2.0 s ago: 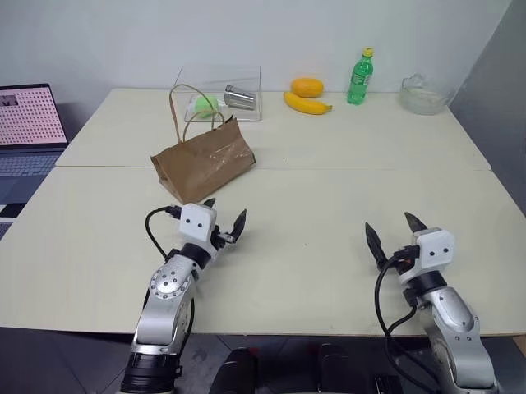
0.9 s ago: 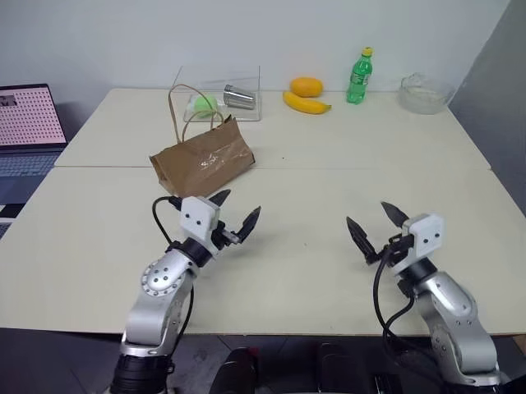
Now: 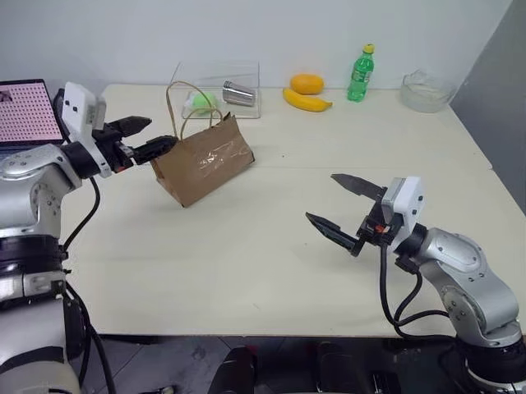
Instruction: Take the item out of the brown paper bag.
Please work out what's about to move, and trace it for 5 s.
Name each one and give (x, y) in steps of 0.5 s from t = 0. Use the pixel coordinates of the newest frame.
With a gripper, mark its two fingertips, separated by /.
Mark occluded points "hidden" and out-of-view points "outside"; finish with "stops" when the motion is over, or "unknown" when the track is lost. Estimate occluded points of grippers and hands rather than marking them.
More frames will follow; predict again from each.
brown paper bag: (202, 159) (202, 159) (202, 159) (202, 159) (205, 160) (227, 164) (263, 168) (264, 168) (275, 164) (274, 169) (267, 161)
left gripper: (152, 121)/(178, 139) (163, 112)/(189, 128) (171, 98)/(197, 114) (181, 95)/(200, 107) (199, 88)/(202, 91) (239, 85)/(243, 90) (277, 86)/(280, 91) (283, 83)/(286, 89) (292, 83)/(294, 89) (288, 93)/(290, 98) (279, 85)/(282, 89)
right gripper: (330, 176)/(306, 213) (320, 171)/(296, 212) (314, 175)/(292, 217) (313, 179)/(293, 222) (318, 183)/(298, 225) (335, 186)/(310, 228) (346, 188)/(317, 229) (359, 181)/(325, 220) (360, 181)/(327, 219) (359, 189)/(326, 225) (352, 190)/(320, 227)

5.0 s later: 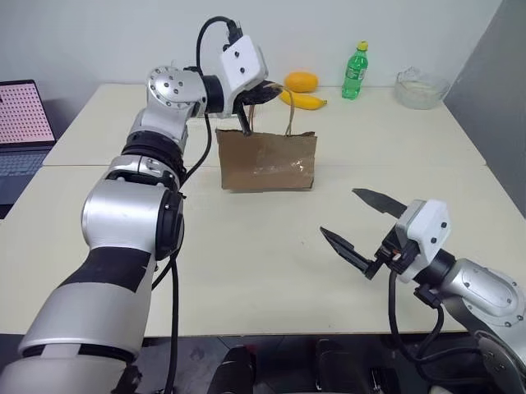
brown paper bag: (267, 161) (263, 168) (263, 168) (263, 168) (263, 168) (265, 183) (275, 210) (275, 210) (275, 210) (275, 210) (273, 205)
left gripper: (279, 85)/(282, 89) (261, 85)/(272, 117) (224, 98)/(239, 130) (208, 172)/(240, 198) (201, 182)/(238, 204) (210, 219)/(241, 248) (224, 219)/(245, 262) (264, 227)/(267, 270) (277, 231)/(276, 272) (301, 238)/(299, 271) (304, 227)/(303, 231)
right gripper: (352, 190)/(320, 227) (348, 189)/(316, 226) (342, 187)/(313, 224) (332, 131)/(324, 143) (289, 123)/(285, 135) (293, 177)/(292, 184) (292, 192)/(293, 209) (321, 252)/(312, 282) (327, 252)/(316, 281) (331, 257)/(321, 286) (313, 271)/(304, 302)

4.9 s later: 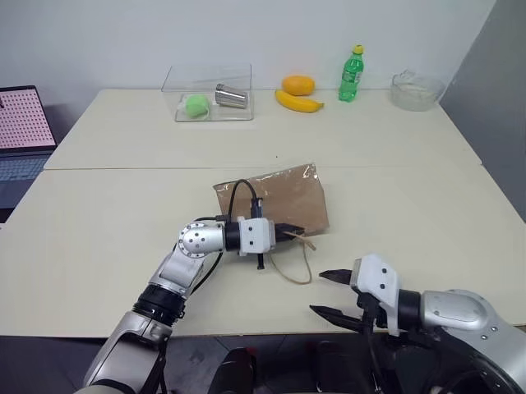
brown paper bag: (273, 205) (274, 202) (277, 196) (271, 186) (273, 188) (276, 197) (275, 196) (273, 197) (269, 194) (266, 190) (265, 188)
red ketchup bottle: hidden hidden hidden (268, 190) (269, 190) (269, 196) (268, 197) (264, 198) (263, 197) (262, 195) (255, 197)
left gripper: (305, 229)/(304, 232) (302, 219)/(299, 224) (295, 176)/(294, 181) (284, 112)/(285, 116) (298, 124)/(300, 128) (306, 152)/(307, 156) (300, 144)/(302, 148) (295, 131)/(297, 135) (293, 126)/(294, 130) (291, 124)/(293, 128) (278, 120)/(279, 124)
right gripper: (319, 274)/(309, 306) (291, 259)/(283, 286) (287, 262)/(283, 271) (285, 261)/(281, 266) (291, 245)/(282, 265) (298, 222)/(283, 263) (277, 193)/(266, 221) (266, 182)/(260, 211) (261, 180)/(258, 210) (257, 180)/(256, 209) (251, 180)/(251, 214)

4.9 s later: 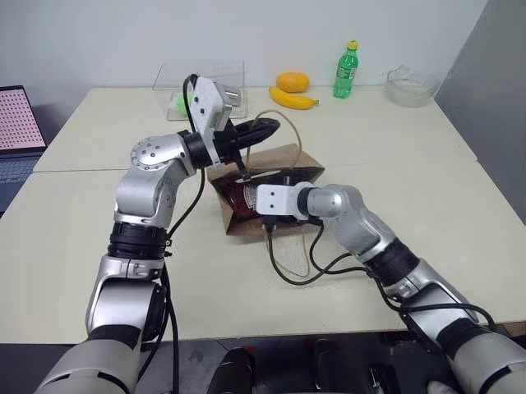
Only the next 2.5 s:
brown paper bag: (265, 190) (265, 183) (266, 179) (264, 178) stops
red ketchup bottle: (258, 197) (245, 195) (323, 145) (382, 162) (385, 194) (388, 193)
left gripper: (279, 121)/(280, 126) (273, 116)/(275, 120) (272, 113)/(274, 117) (274, 113)/(275, 117) (269, 110)/(274, 118) (261, 106)/(270, 120)
right gripper: (254, 183)/(252, 213) (237, 168)/(246, 218) (324, 130)/(319, 172) (385, 152)/(376, 182) (363, 180)/(349, 211) (326, 179)/(297, 213)

